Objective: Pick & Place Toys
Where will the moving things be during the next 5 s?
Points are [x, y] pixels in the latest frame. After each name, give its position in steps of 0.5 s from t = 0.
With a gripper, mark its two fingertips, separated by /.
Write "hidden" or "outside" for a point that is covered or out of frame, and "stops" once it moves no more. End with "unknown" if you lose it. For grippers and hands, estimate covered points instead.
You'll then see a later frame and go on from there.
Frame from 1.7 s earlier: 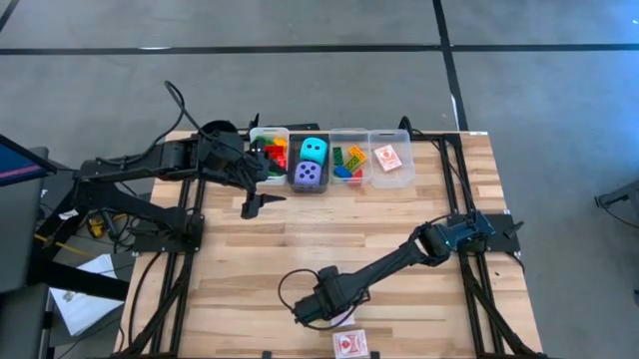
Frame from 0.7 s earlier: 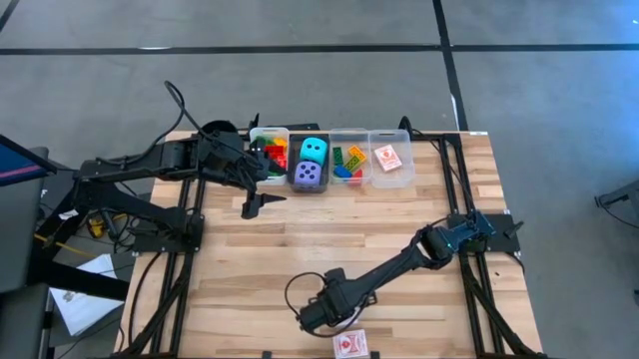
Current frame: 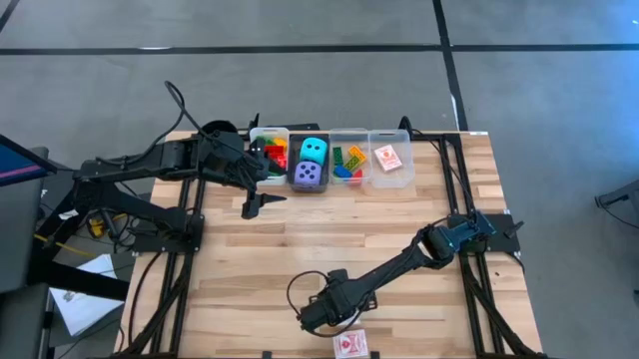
red and white playing card box: [346, 313] [352, 312] [356, 314] [357, 317] [357, 324] [354, 323] hidden [329, 184] [344, 120] [354, 112] [364, 143]
robot's left gripper: [288, 174]/[287, 198] [288, 174]/[287, 198] [288, 174]/[287, 198] [288, 174]/[287, 198] [288, 175]/[287, 198] [288, 175]/[287, 198] [289, 174]/[287, 198] [288, 174]/[288, 197] [282, 167]/[285, 189] [236, 141]/[240, 165] [228, 156]/[230, 176]
robot's right gripper: [333, 307]/[355, 304] [340, 305]/[363, 302] [347, 306]/[369, 302] [347, 316]/[369, 314] [350, 323]/[371, 322] [352, 324]/[356, 324] [342, 285]/[346, 285] [323, 198]/[327, 197] [345, 131]/[349, 129] [355, 120]/[359, 118] [378, 137]/[382, 135]

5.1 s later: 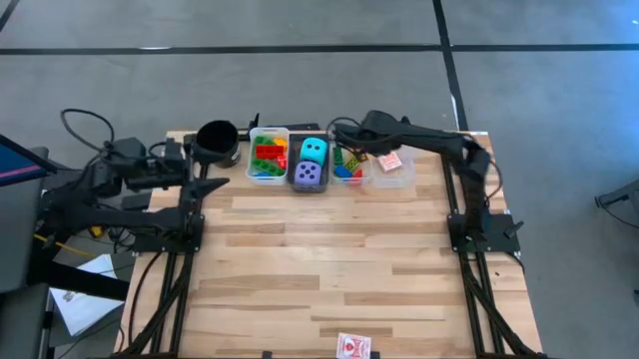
red and white playing card box: [366, 150] [377, 155] [388, 160] stops
robot's left gripper: [232, 158]/[234, 178] [248, 165]/[250, 183] [254, 165]/[257, 179] [256, 166]/[258, 178] [257, 172]/[258, 183] [264, 186]/[265, 198] [270, 210]/[267, 226] [278, 214]/[276, 229] [282, 215]/[282, 230] stops
robot's right gripper: [387, 142]/[390, 141] [393, 153]/[397, 153] [387, 142]/[390, 144] [381, 141]/[393, 147] [365, 139]/[380, 139] [346, 235]/[353, 219] [366, 287]/[371, 266] [370, 344]/[368, 320] [371, 357]/[369, 334] [363, 357]/[365, 328] outside/[372, 339]

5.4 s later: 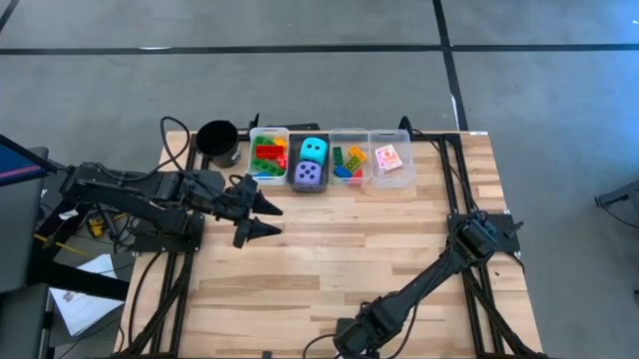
robot's left gripper: [283, 215]/[282, 231] [283, 215]/[282, 231] [283, 215]/[282, 231] [283, 215]/[282, 231] [283, 215]/[282, 231] [283, 215]/[282, 231] [283, 215]/[282, 231] [283, 216]/[282, 232] [283, 216]/[282, 232] [287, 204]/[287, 220] [286, 193]/[286, 209]
robot's right gripper: outside/[366, 335] outside/[357, 332] outside/[356, 340] [359, 357]/[363, 327] [358, 317]/[365, 290] [352, 304]/[361, 279] [353, 301]/[362, 277] [350, 298]/[360, 279] [357, 281]/[359, 277] [328, 212]/[330, 208] [341, 137]/[345, 134]

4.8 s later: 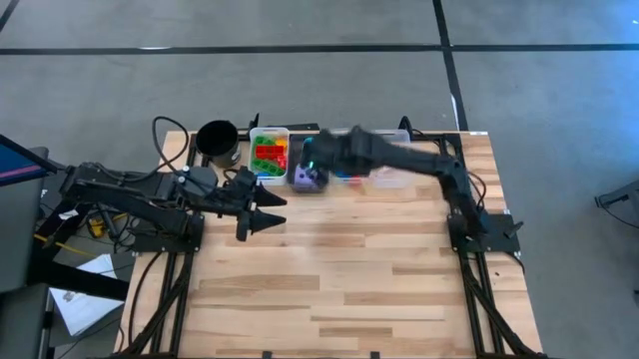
robot's left gripper: [288, 202]/[287, 217] [265, 166]/[266, 185] [234, 141]/[238, 160] [268, 138]/[276, 154] [277, 134]/[284, 148] [277, 138]/[284, 148] [252, 136]/[257, 149] [242, 160]/[248, 173] [254, 167]/[262, 178] [255, 170]/[264, 180] [258, 182]/[264, 192]
robot's right gripper: [331, 158]/[334, 155] [356, 131]/[360, 128] [355, 162]/[359, 159] [388, 152]/[392, 150] [393, 140]/[397, 139] [381, 146]/[398, 143] [383, 172]/[394, 161] [401, 195]/[408, 180] [404, 227]/[405, 207] [402, 224]/[404, 207] [400, 219]/[403, 202]

